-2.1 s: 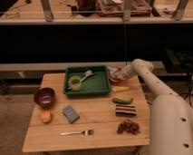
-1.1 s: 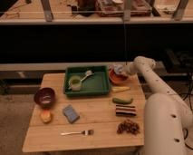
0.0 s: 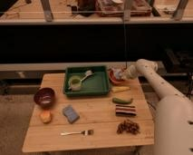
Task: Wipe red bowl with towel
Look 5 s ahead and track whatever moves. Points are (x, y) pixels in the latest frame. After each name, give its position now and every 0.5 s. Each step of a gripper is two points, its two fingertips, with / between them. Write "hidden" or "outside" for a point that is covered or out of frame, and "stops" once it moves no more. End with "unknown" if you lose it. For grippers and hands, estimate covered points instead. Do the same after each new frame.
light blue towel: (118, 74) (122, 72) (118, 70) (113, 74) (121, 74) (121, 72) (116, 71) (118, 74) (123, 74) (121, 72) (116, 73)
red bowl: (118, 76) (119, 77) (120, 77) (119, 77) (119, 77) (119, 77) (119, 77) (119, 77) (120, 77) (122, 79) (121, 79)
robot's right gripper: (122, 76)/(122, 75) (126, 74)/(126, 73) (121, 73)/(121, 72) (116, 76)/(117, 75) (124, 76)/(125, 75) (125, 73)/(126, 72) (119, 73)/(119, 72) (120, 76)/(121, 76) (129, 76)/(129, 75) (126, 74)/(126, 73) (115, 76)/(115, 75)

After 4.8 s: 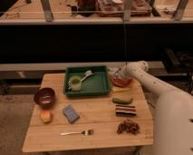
light blue towel: (115, 73) (119, 73) (122, 74) (121, 75) (116, 75) (116, 75) (120, 75) (116, 73) (112, 76) (115, 75) (117, 74)
robot's right gripper: (118, 75)/(119, 74) (116, 78)/(116, 77) (126, 78)/(126, 77) (125, 75)/(125, 74) (118, 76)/(118, 75) (120, 79)/(120, 78) (125, 77)/(125, 76) (119, 75)/(119, 74) (115, 78)/(115, 77) (119, 80)/(120, 79) (122, 78)/(122, 77)

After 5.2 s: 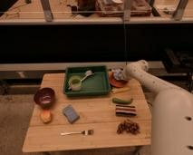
light blue towel: (119, 74) (120, 74) (121, 75) (122, 75) (117, 75) (113, 75) (117, 77) (121, 75) (121, 76) (120, 77) (120, 77)
robot's right gripper: (121, 76)/(121, 75) (116, 75)/(116, 75) (117, 79)/(117, 78) (125, 77)/(125, 76) (119, 75)/(120, 74) (114, 78)/(114, 77) (122, 79)/(122, 78) (125, 77)/(125, 76) (120, 76)/(120, 75) (118, 79)/(118, 78) (124, 79)/(124, 78)

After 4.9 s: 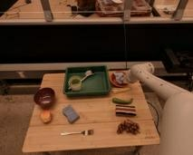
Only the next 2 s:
robot's right gripper: (123, 79)/(123, 78) (126, 78)/(127, 77) (124, 76)/(124, 75) (118, 78)/(118, 77) (124, 77)/(124, 76)

